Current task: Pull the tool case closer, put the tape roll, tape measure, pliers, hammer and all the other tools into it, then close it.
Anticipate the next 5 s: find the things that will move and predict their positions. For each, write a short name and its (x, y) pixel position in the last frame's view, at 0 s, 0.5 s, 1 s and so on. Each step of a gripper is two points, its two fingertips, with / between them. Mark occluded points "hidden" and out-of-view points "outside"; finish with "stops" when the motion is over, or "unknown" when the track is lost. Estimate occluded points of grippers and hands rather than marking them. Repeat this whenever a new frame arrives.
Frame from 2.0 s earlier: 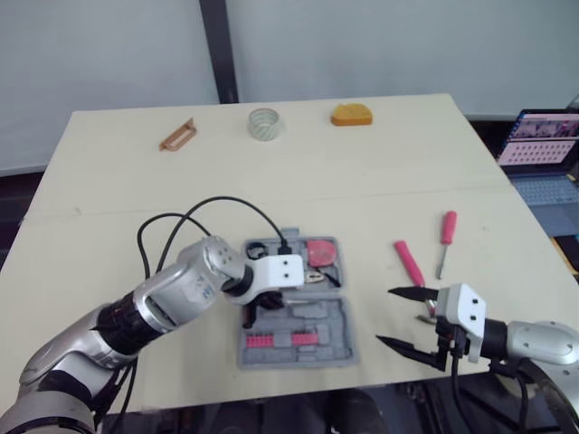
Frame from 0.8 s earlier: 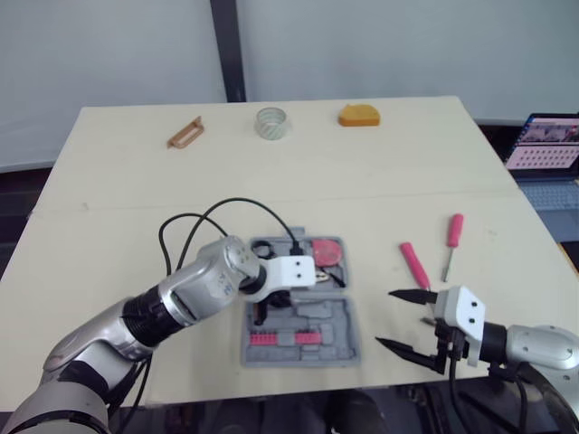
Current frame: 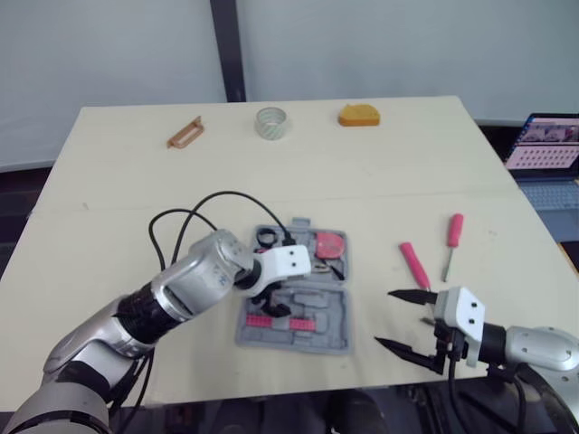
left gripper: (281, 284)/(290, 313) (280, 272)/(280, 276) (286, 279)/(286, 283) (288, 288)/(288, 291) (287, 286)/(287, 290) (288, 285)/(288, 288) (289, 286)/(289, 290) (289, 289)/(289, 292) (290, 292)/(290, 295) (281, 290)/(281, 294) (233, 295)/(242, 317)

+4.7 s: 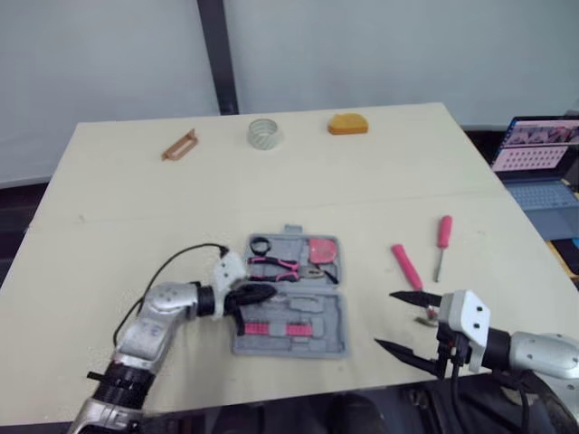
pink-handled hammer: (416, 285) (415, 283) (415, 283) (418, 283) (419, 282) (418, 281) (417, 280) (420, 280) (416, 283) (394, 290) (372, 298)
left gripper: (276, 289)/(276, 293) (204, 299)/(219, 333) (186, 309)/(203, 353) (211, 297)/(224, 348) (228, 291)/(238, 345) (234, 292)/(242, 345) (235, 295)/(243, 348) (232, 299)/(241, 353) (226, 298)/(235, 352) (213, 297)/(221, 349) (199, 296)/(207, 346)
right gripper: (389, 294)/(374, 338) (381, 293)/(366, 337) (379, 294)/(365, 338) (416, 277)/(390, 310) (438, 276)/(409, 297) (443, 291)/(420, 299) (443, 300)/(423, 302) (437, 301)/(424, 306) (431, 302)/(424, 307) (415, 304)/(409, 309) (399, 305)/(393, 311)

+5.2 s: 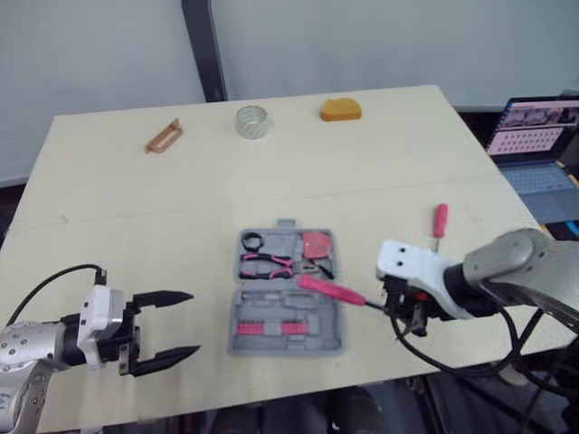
pink-handled hammer: (363, 301) (333, 304) (303, 308) (279, 311) stops
left gripper: (194, 296)/(201, 345) (184, 303)/(193, 352) (174, 311)/(185, 359) (166, 318)/(179, 365) (166, 318)/(179, 366) (166, 319)/(178, 367) (169, 318)/(182, 366) (173, 317)/(185, 365) (176, 316)/(189, 363) (181, 312)/(193, 359) (185, 308)/(197, 354)
right gripper: (393, 306)/(387, 312) (364, 306)/(359, 313) (336, 306)/(332, 313) (313, 306)/(309, 314) (311, 308)/(307, 317) (309, 310)/(306, 319) (301, 311)/(297, 319) (293, 311)/(289, 319) (284, 312)/(280, 318) (280, 307)/(278, 312) (276, 302)/(275, 306)

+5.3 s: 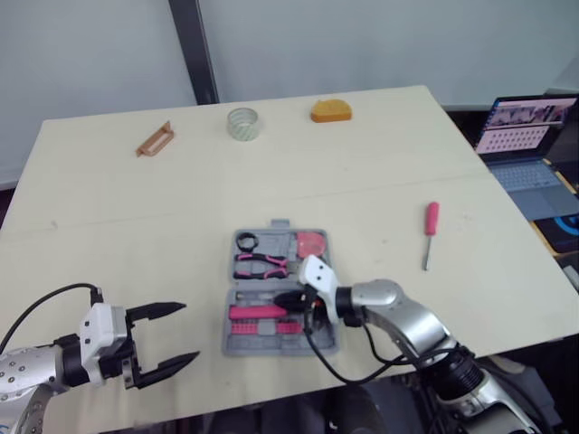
grey tool case: (280, 292) (280, 292) (280, 292) (280, 292) (279, 294) (278, 296) (280, 295) (290, 292) (296, 291) stops
clear voltage tester pen: (271, 296) (271, 296) (271, 296) (270, 296) (269, 297) (268, 299) (271, 297) (280, 295) (286, 293) stops
pink-handled hammer: (279, 312) (279, 313) (279, 313) (278, 313) (277, 314) (276, 316) (279, 314) (288, 311) (295, 309) stops
pink-handled screwdriver: (431, 232) (431, 232) (430, 233) (429, 234) (426, 235) (424, 236) (429, 236) (445, 243) (457, 248) stops
left gripper: (187, 306)/(200, 352) (187, 307)/(200, 353) (187, 306)/(200, 352) (185, 305)/(198, 351) (183, 304)/(195, 351) (183, 303)/(195, 350) (191, 293)/(204, 340) (197, 291)/(209, 337) (207, 288)/(217, 335) (222, 284)/(229, 332) (236, 279)/(238, 330)
right gripper: (273, 299)/(273, 303) (275, 304)/(275, 307) (274, 304)/(274, 308) (274, 305)/(274, 308) (272, 306)/(272, 309) (272, 308)/(272, 312) (288, 275)/(288, 278) (308, 273)/(308, 277) (340, 269)/(334, 280) (395, 271)/(373, 292) (452, 291)/(415, 301)

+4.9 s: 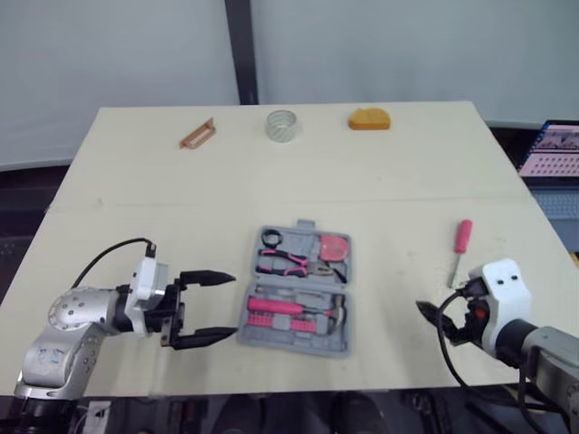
pink-handled screwdriver: (460, 250) (460, 250) (459, 248) (452, 245) (448, 243) (447, 242) (449, 244) (410, 262) (361, 284) (312, 306) (296, 315)
left gripper: (236, 278)/(238, 329) (237, 280)/(239, 332) (238, 276)/(241, 327) (238, 274)/(243, 325) (236, 275)/(243, 325) (234, 276)/(242, 325) (232, 275)/(240, 325) (222, 281)/(230, 332) (211, 290)/(218, 340) (200, 298)/(206, 348) (192, 304)/(199, 355)
right gripper: (452, 293)/(416, 302) (450, 284)/(411, 295) (464, 260)/(428, 264) (470, 238)/(439, 238) (462, 239)/(431, 237) (453, 238)/(439, 236) (454, 238)/(443, 237) (414, 256)/(405, 257) (363, 279)/(356, 283) (312, 302)/(308, 309) (296, 311)/(293, 319)

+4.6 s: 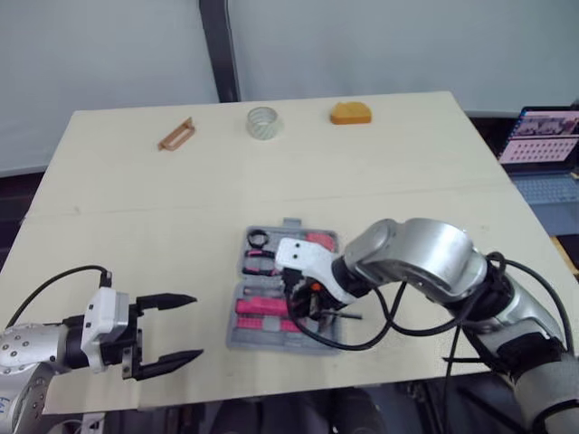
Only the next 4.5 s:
clear voltage tester pen: (276, 293) (277, 292) (278, 291) hidden hidden hidden (276, 281) stops
pink-handled hammer: (285, 309) (286, 308) (286, 308) (286, 306) (284, 305) (283, 303) (283, 297) stops
pink-handled screwdriver: (302, 310) (294, 316) (286, 321) (281, 326) (277, 330) (274, 334) (276, 326) stops
left gripper: (197, 299)/(204, 350) (191, 306)/(198, 357) (185, 312)/(193, 363) (182, 316)/(190, 369) (180, 319)/(187, 373) (179, 322)/(185, 377) (181, 317)/(187, 373) (185, 314)/(191, 366) (181, 316)/(187, 369) (178, 319)/(183, 372)
right gripper: (302, 307)/(299, 314) (295, 312)/(291, 320) (287, 318)/(283, 326) (282, 320)/(276, 333) (278, 321)/(270, 342) (275, 322)/(263, 351) (274, 314)/(264, 335) (258, 316)/(258, 320) (260, 316)/(260, 319) (263, 322)/(263, 325)

